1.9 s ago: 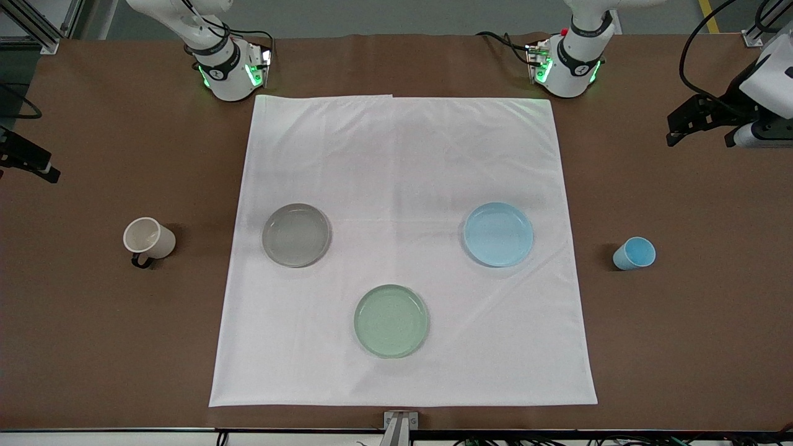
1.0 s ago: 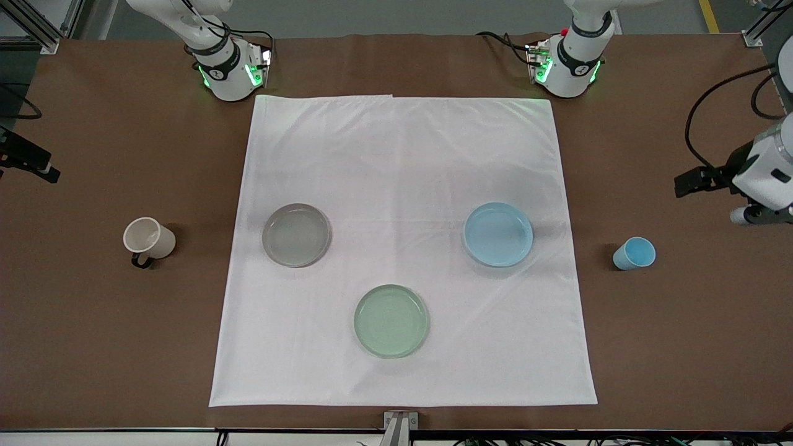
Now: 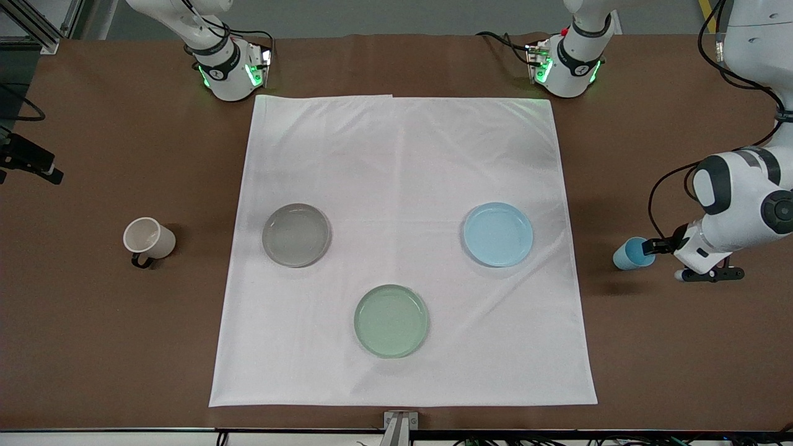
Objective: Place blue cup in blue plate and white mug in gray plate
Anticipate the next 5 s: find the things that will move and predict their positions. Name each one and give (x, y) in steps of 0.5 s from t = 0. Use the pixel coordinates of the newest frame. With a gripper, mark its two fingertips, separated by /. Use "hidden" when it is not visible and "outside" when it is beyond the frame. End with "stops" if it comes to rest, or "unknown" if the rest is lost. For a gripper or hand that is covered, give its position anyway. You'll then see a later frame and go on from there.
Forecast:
blue cup: (634, 254) (622, 256) (586, 252) (524, 237) (495, 231) stops
white mug with black handle: (149, 240) (149, 240) (149, 240) (149, 240) (149, 240) (149, 240) (148, 240) (148, 240) (153, 239) (227, 231) (254, 228)
robot's left gripper: (645, 252)/(670, 251) (639, 254)/(644, 254) (603, 256)/(605, 256) (533, 238)/(534, 238) (503, 232)/(505, 232) (502, 243)/(522, 240) (621, 245)/(664, 237) (682, 186)/(737, 181) (696, 156)/(750, 153) (670, 156)/(724, 155) (665, 159)/(718, 159)
robot's right gripper: (6, 179)/(59, 179) (35, 197)/(84, 196) (80, 237)/(122, 239) (95, 254)/(129, 260) (111, 260)/(143, 266) (126, 261)/(148, 265) (135, 261)/(147, 263) (138, 262)/(144, 263) (141, 264)/(148, 265) (223, 259)/(230, 259) (262, 257)/(270, 257)

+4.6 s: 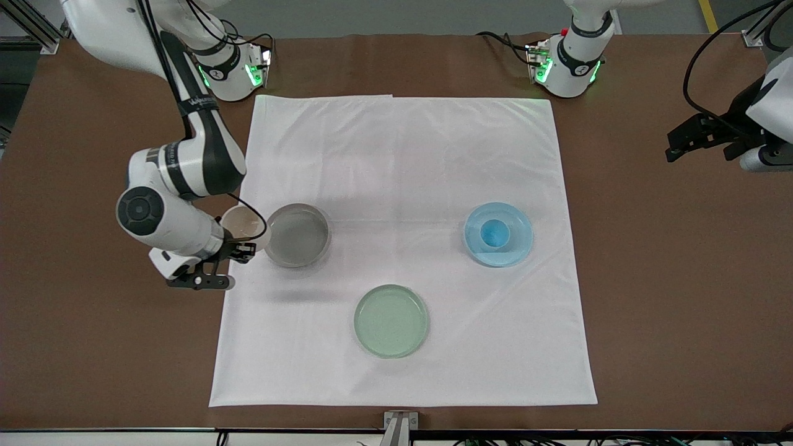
white mug with black handle: (243, 229) (256, 228) (270, 227) (282, 227) (289, 229) stops
robot's left gripper: (670, 158)/(723, 156) (665, 160)/(718, 159) (664, 164)/(717, 163) (665, 165)/(717, 164) (659, 169)/(711, 168) stops
robot's right gripper: (239, 257)/(247, 257) (267, 256)/(274, 256) (272, 254)/(280, 254) (278, 252)/(285, 251) (286, 252)/(293, 251) (276, 255)/(299, 254) (180, 206)/(227, 205) (69, 184)/(120, 186) (45, 178)/(95, 179) (37, 172)/(87, 173) (27, 153)/(78, 154)

